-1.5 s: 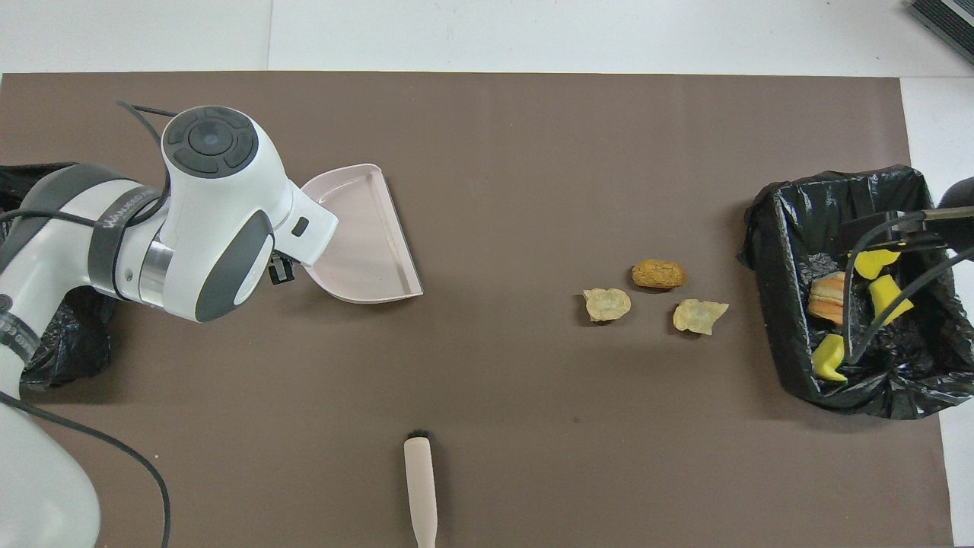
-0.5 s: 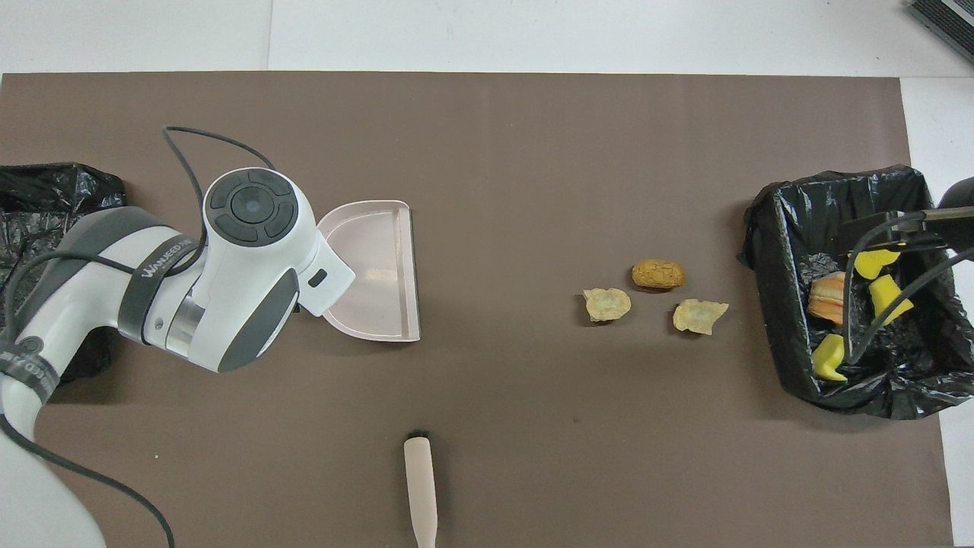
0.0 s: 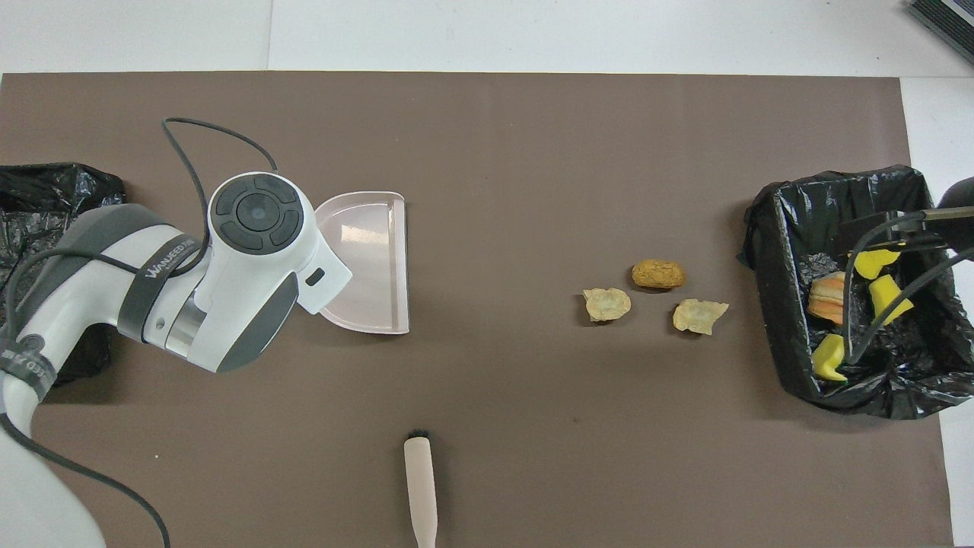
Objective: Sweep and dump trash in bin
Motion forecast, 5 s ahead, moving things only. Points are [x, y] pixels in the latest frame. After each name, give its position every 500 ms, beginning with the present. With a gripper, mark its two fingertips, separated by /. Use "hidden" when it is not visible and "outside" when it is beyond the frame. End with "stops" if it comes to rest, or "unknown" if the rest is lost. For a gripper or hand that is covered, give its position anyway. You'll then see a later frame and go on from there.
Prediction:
pale pink dustpan: [347, 263] [346, 263] [346, 262] [338, 261] [317, 264] [296, 276] [300, 289] stops
robot's left gripper: [280, 266]/[280, 245] [280, 264]/[280, 243] [280, 264]/[280, 243] [275, 263]/[274, 242] [227, 274]/[226, 253] [224, 288]/[224, 268] [225, 298]/[225, 278] stops
robot's right gripper: [919, 242]/[840, 244] [919, 242]/[840, 244] [854, 284]/[781, 290] [701, 373]/[635, 392] [567, 450]/[501, 461] [477, 528]/[413, 530] outside outside outside outside outside

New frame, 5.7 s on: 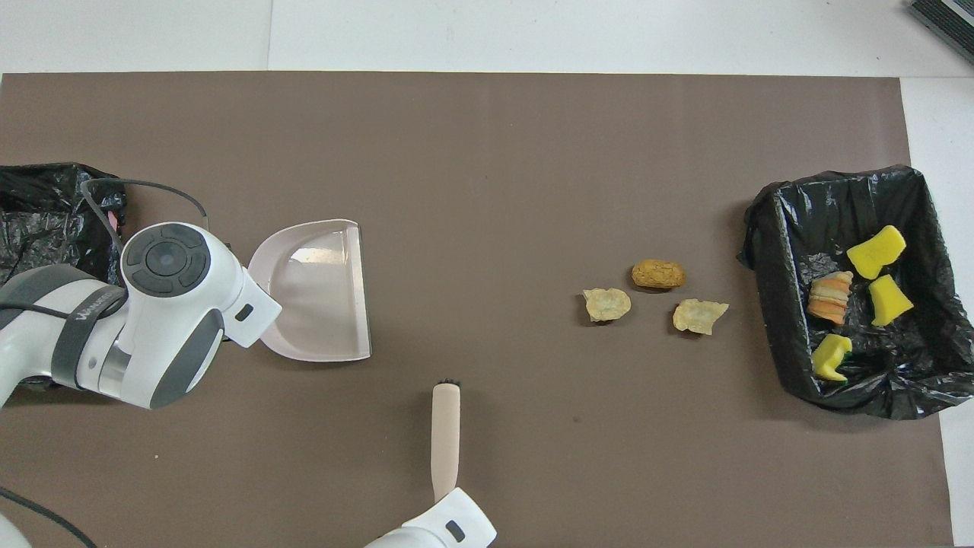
pale pink dustpan: [301, 294] [310, 292] [418, 283] [432, 279] [435, 282] [438, 311] [438, 317] [438, 317] [435, 315] [411, 290] [353, 267]
beige hand brush: [444, 478] [470, 457] [682, 357] [719, 358] [742, 365] [706, 360] [584, 351] [536, 365] [483, 380] [514, 370] [500, 429]
brown nugget: [656, 274] [656, 274] [656, 274] [656, 274] [656, 274] [656, 274] [530, 266] [467, 266] hidden hidden [318, 253]
pale pastry piece: [606, 304] [606, 304] [606, 304] [606, 304] [606, 304] [606, 304] [512, 324] [488, 343] hidden [428, 333] [363, 317]
pale pastry piece: [699, 315] [699, 315] hidden hidden [697, 315] [670, 308] [549, 301] hidden hidden hidden [373, 277]
robot's left gripper: [227, 305]/[226, 285] [291, 312]/[287, 292] [356, 312]/[349, 293] [371, 308]/[364, 290] [377, 328]/[372, 309] [372, 339]/[367, 319] [371, 339]/[366, 320] [370, 339]/[365, 320] [363, 331]/[358, 312] [335, 307]/[330, 288] [243, 286]/[239, 263]
robot's right gripper: outside [560, 433]/[543, 427] [670, 391]/[653, 385] [733, 399]/[716, 397] [752, 424]/[734, 422] [676, 388]/[660, 389] [597, 390]/[582, 392] [534, 409]/[519, 411] [491, 427]/[476, 428] [540, 426]/[524, 427] [504, 491]/[487, 491]

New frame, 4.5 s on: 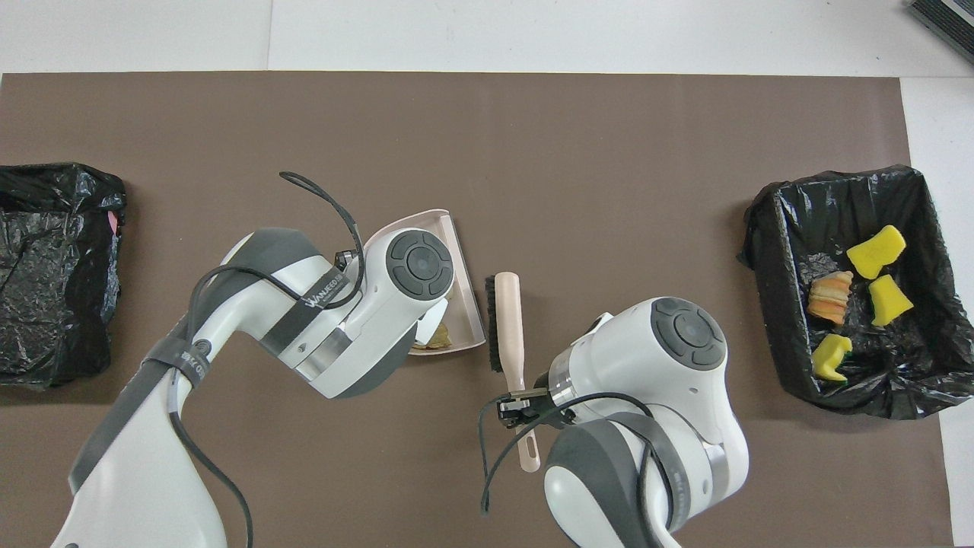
pale pink dustpan: [411, 289] [353, 267] [138, 254] [2, 254] [0, 266] hidden hidden [31, 234] [191, 222] [308, 214] [396, 225]
beige hand brush: [514, 370] [499, 430] [450, 461] [416, 479] stops
brown nugget: hidden [318, 253] hidden hidden hidden hidden [24, 209] hidden hidden hidden [23, 199]
pale pastry piece: [428, 333] [362, 317] [149, 310] [15, 306] hidden hidden [41, 311] [41, 311] hidden [41, 311] [41, 311]
pale pastry piece: hidden [373, 277] [155, 267] [18, 260] hidden [0, 293] [0, 338] hidden hidden hidden hidden
robot's left gripper: [335, 307]/[330, 287] [241, 285]/[237, 263] [20, 279]/[12, 255] outside outside outside outside outside [99, 267]/[86, 246] [281, 277]/[260, 268] [387, 281]/[366, 277]
robot's right gripper: [541, 426]/[524, 427] [503, 492]/[486, 492] [443, 541]/[427, 541] [422, 531]/[406, 532] [422, 532]/[406, 533] [437, 531]/[392, 535] [448, 518]/[385, 522] [510, 467]/[441, 473] [586, 388]/[518, 393] [667, 293]/[599, 305] [800, 233]/[727, 244]

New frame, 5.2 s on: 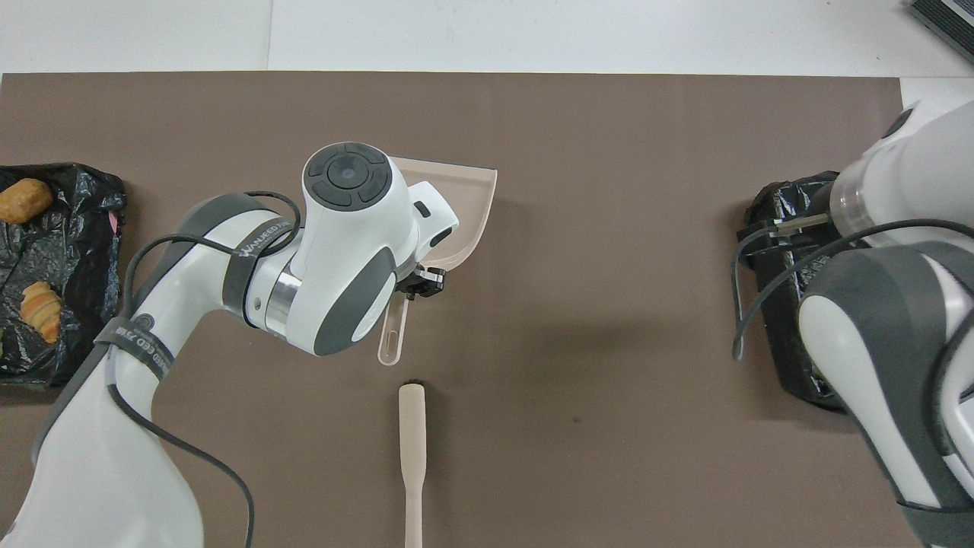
robot's left gripper: [405, 288]/[384, 285] [416, 284]/[395, 282] [423, 282]/[403, 282] [439, 276]/[397, 276] [407, 261]/[343, 264] [244, 254]/[164, 258] [81, 264]/outside [49, 253]/outside [63, 254]/outside stops
robot's right gripper: [821, 233]/[746, 244] [926, 243]/[840, 251] [932, 251]/[850, 253] [921, 249]/[840, 252] stops

